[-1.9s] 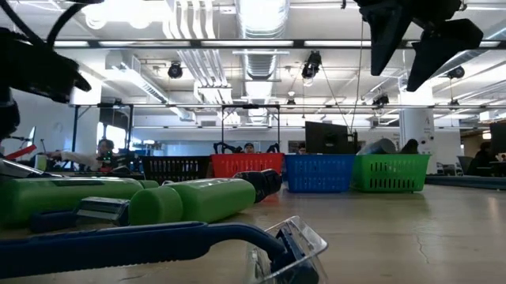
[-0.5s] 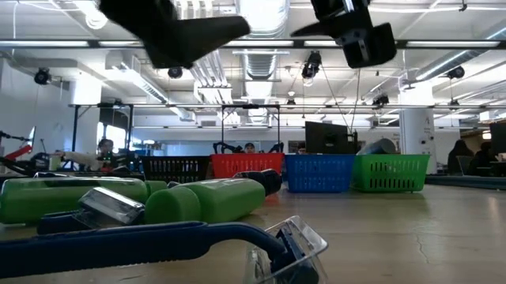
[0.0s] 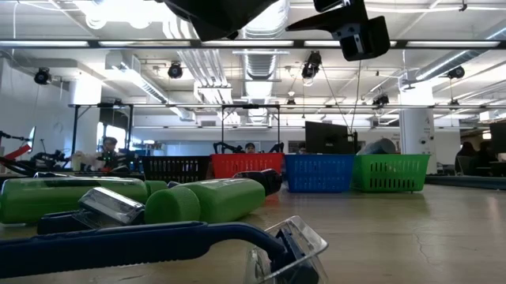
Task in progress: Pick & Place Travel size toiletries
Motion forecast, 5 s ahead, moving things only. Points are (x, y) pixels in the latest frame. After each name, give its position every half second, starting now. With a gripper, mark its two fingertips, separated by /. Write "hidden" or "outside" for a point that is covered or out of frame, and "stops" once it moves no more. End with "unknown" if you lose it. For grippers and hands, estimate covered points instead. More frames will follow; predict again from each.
gray toiletry tube: (247, 8) (256, 6) (261, 6) (269, 16) (297, 70) (388, 96) (389, 132) (387, 146) (385, 155) stops
gray tube with dark cap: (374, 153) (374, 153) (374, 153) (374, 153) (374, 153) (373, 153) (369, 152) (359, 150) stops
robot's left gripper: (232, 29)/(228, 23) (242, 30)/(239, 23) (245, 30)/(244, 22) (249, 32)/(248, 25) (227, 48)/(224, 39) (161, 89)/(154, 85) (154, 96)/(145, 92) (157, 93)/(150, 91) (142, 109)/(126, 105) (120, 143)/(104, 127) (111, 171)/(99, 162)
robot's right gripper: outside/(284, 31) outside/(277, 34) outside/(277, 28) outside/(272, 21) (294, 51)/(305, 67) (387, 88)/(399, 93) (389, 128)/(402, 131) (378, 135)/(391, 138) (373, 144)/(401, 148) (363, 115)/(400, 129) (331, 97)/(368, 131)

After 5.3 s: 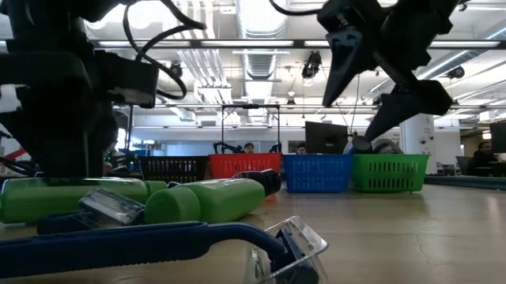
dark toiletry tube: (67, 185) (67, 185) (125, 133) (182, 82) (192, 103) (186, 144) hidden hidden hidden hidden hidden
dark toiletry tube: (248, 185) (248, 185) (248, 185) (248, 185) (248, 185) (248, 185) (248, 185) (248, 185) (248, 185) (249, 185) (236, 141)
robot's left gripper: (101, 199)/(87, 202) (100, 203)/(86, 209) (120, 152)/(117, 150) (184, 89)/(184, 84) (194, 105)/(199, 101) (184, 143)/(194, 139) (181, 147)/(191, 144) (201, 120)/(221, 104) (224, 149)/(244, 142) (230, 192)/(251, 196) (241, 189)/(246, 190)
robot's right gripper: (325, 107)/(365, 141) (319, 84)/(357, 122) (319, 76)/(357, 115) (266, 13)/(295, 71) (278, 14)/(308, 67) (290, 19)/(320, 69) (293, 24)/(324, 73) (297, 25)/(328, 74) (334, 11)/(363, 58) (350, 2)/(379, 52) (351, 8)/(380, 56)

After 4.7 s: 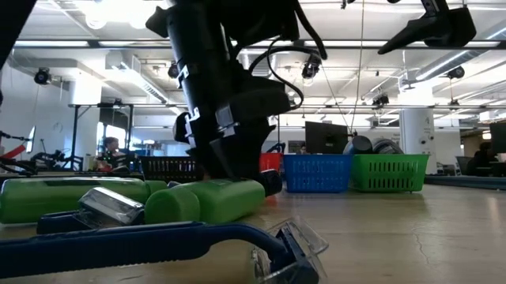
dark toiletry tube: (249, 185) (228, 112) hidden hidden hidden hidden hidden hidden hidden hidden hidden
green bottle: (81, 200) (81, 200) (81, 200) (81, 200) (81, 200) (81, 200) (80, 198) (141, 171) (218, 138) hidden hidden
robot's left gripper: (232, 196)/(251, 201) (242, 129)/(242, 129) (195, 124)/(196, 124) (191, 124)/(203, 119) (129, 109)/(126, 93) (69, 160)/(51, 141) (73, 218)/(51, 232) (134, 150)/(138, 146) (245, 114)/(258, 107) (242, 138)/(259, 129) (231, 98)/(235, 70)
robot's right gripper: (350, 4)/(379, 53) (352, 11)/(381, 58) (350, 13)/(380, 59) (348, 15)/(379, 59) (349, 15)/(379, 60) (350, 17)/(381, 66) (357, 29)/(391, 79) (357, 24)/(389, 75) (356, 19)/(388, 70) (353, 19)/(385, 70) (352, 20)/(384, 70)

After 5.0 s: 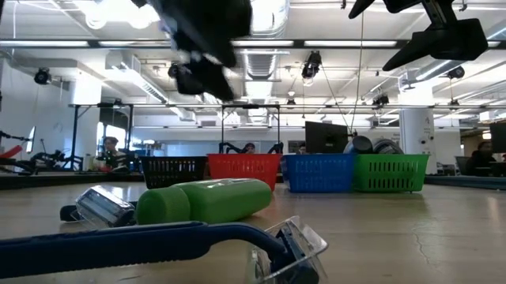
green bottle: hidden hidden hidden hidden (57, 152) (234, 109) (251, 129) hidden hidden hidden hidden
robot's left gripper: (231, 98)/(235, 70) (57, 84)/outside (11, 165)/outside outside (61, 162)/(22, 170) (239, 109)/(252, 100) (243, 140)/(259, 131) (254, 114)/(270, 92) (194, 125)/(214, 100) (194, 153)/(208, 144) (236, 170)/(267, 173)
robot's right gripper: (352, 20)/(384, 70) (354, 21)/(387, 71) (356, 20)/(389, 71) (356, 20)/(389, 71) (356, 21)/(389, 72) (352, 23)/(386, 72) (350, 23)/(383, 72) (352, 25)/(384, 74) (354, 25)/(386, 74) (362, 24)/(393, 75) (363, 26)/(394, 76)

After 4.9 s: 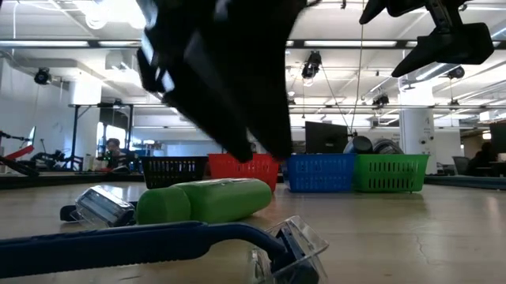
green bottle: (205, 202) (183, 197) (197, 203) (220, 164) (243, 126) (261, 101) (259, 128) (251, 145) hidden hidden hidden
robot's left gripper: (241, 158)/(272, 156) (193, 183)/(221, 190) (198, 203)/(224, 215) (196, 219)/(210, 230) (223, 117)/(236, 111) (260, 111)/(274, 106) (254, 126)/(266, 123) (248, 159)/(262, 155) (239, 150)/(265, 143) (193, 130)/(199, 110) (149, 164)/(154, 157)
robot's right gripper: (363, 25)/(394, 76) (362, 35)/(398, 82) (361, 35)/(400, 82) (361, 35)/(401, 82) (363, 32)/(404, 81) (378, 50)/(410, 89) (401, 45)/(424, 76) (387, 64)/(415, 88) (389, 68)/(416, 94) stops

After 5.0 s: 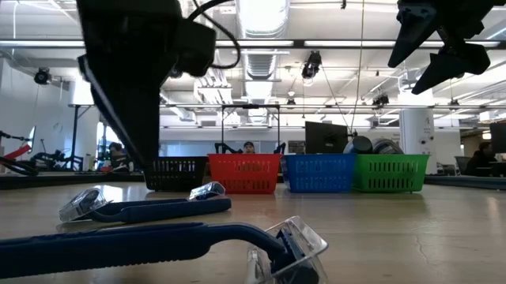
blue razor with clear cap: (162, 251) (162, 251) (162, 251) (162, 251) (162, 251) (162, 251) (163, 251) (175, 240) (253, 169) (324, 115) (323, 149)
robot's left gripper: (149, 164)/(154, 157) (127, 185)/(113, 183) (116, 192)/(88, 198) (77, 162)/(46, 160) (79, 155)/(56, 153) (80, 155)/(57, 153) (82, 154)/(59, 153) (83, 154)/(60, 152) (85, 152)/(63, 150) (106, 134)/(93, 124) (110, 133)/(101, 121)
robot's right gripper: (391, 68)/(413, 93) (395, 64)/(415, 93) (365, 43)/(384, 91) outside/(348, 77) (313, 65)/(296, 128) (178, 133)/(207, 172) (182, 253)/(210, 227) outside/(238, 263) (307, 120)/(309, 123) (319, 105)/(323, 106) (315, 153)/(318, 154)

